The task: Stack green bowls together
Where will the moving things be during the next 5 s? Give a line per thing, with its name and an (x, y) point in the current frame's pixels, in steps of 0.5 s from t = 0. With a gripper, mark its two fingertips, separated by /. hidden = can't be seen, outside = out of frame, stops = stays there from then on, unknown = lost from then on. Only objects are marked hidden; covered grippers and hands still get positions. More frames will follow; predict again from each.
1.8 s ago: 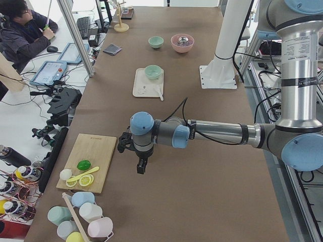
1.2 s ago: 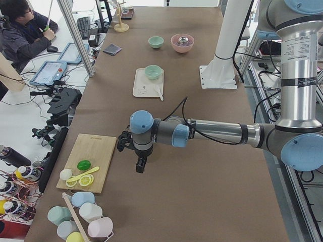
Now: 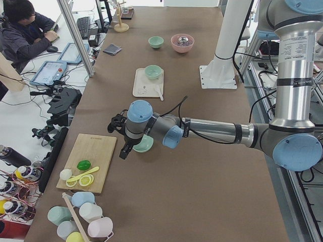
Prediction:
green bowl: (142, 142) (142, 142) (142, 142) (142, 142) (142, 142) (142, 142) (141, 143) (141, 141) (142, 123) (143, 104) (145, 86)
robot's left gripper: (123, 155)/(133, 141) (120, 149)/(130, 135) (127, 146)/(134, 132) (132, 152)/(137, 138) (132, 156)/(136, 144) (136, 155)/(138, 148) (138, 154)/(139, 150) (138, 153)/(139, 151) (138, 147)/(138, 147) (135, 126)/(136, 125) (142, 94)/(142, 93)
robot's right gripper: (161, 2)/outside (160, 2)/outside (157, 8)/(156, 4) (156, 13)/(156, 8) stops

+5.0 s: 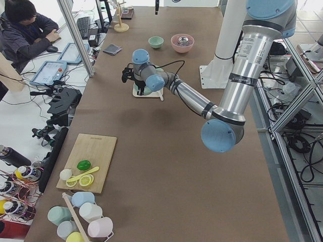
green bowl: (144, 88) (152, 71) (154, 65) (153, 66) (153, 67) (153, 68) (153, 68) stops
robot's left gripper: (141, 96)/(141, 96) (152, 73)/(152, 73) (154, 70)/(154, 70) (154, 71)/(154, 71) (154, 72)/(154, 72) (153, 72)/(153, 72) (153, 73)/(153, 73) (152, 74)/(152, 74) stops

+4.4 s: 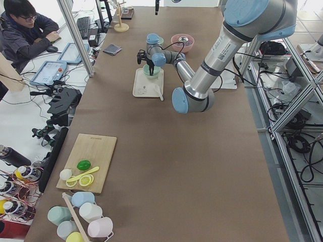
robot's left gripper: (151, 76)/(151, 75) (151, 76)/(151, 75) (151, 77)/(151, 69) (146, 77)/(149, 69) (132, 103)/(137, 91) (124, 146)/(130, 132) (124, 152)/(131, 138) (125, 153)/(132, 139) (127, 154)/(134, 139) stops
robot's right gripper: (156, 15)/(156, 11) (156, 15)/(156, 11) (156, 16)/(156, 11) (156, 17)/(156, 12) (155, 22)/(156, 17) (154, 29)/(156, 24) (155, 36)/(157, 32) (157, 38)/(158, 35) (158, 38)/(159, 37) stops

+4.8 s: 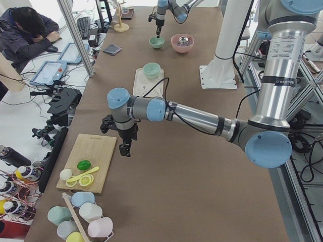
green bowl: (157, 42) (156, 46) (155, 50) (154, 55) (153, 59) (152, 64) (152, 65) (152, 67) stops
robot's right gripper: (158, 39)/(158, 38) (155, 39)/(155, 39) (152, 42)/(152, 42) (155, 51)/(155, 51) (153, 57)/(153, 57) (153, 59)/(153, 59) (153, 60)/(153, 60) (153, 61)/(153, 61) stops

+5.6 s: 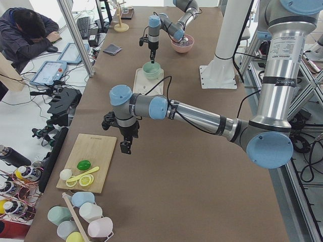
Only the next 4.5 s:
robot's left gripper: (129, 153)/(136, 138) (129, 153)/(136, 139) (129, 154)/(136, 139) (130, 156)/(137, 141) (130, 156)/(137, 141) (131, 156)/(137, 141) (132, 159)/(137, 144) (135, 162)/(141, 146) (140, 166)/(145, 150) (142, 168)/(147, 152)
robot's right gripper: (152, 64)/(152, 64) (152, 63)/(154, 60) (144, 51)/(148, 47) (138, 39)/(140, 34) (140, 23)/(140, 18) (152, 8)/(151, 3) (165, 6)/(165, 0) (167, 6)/(166, 2) stops

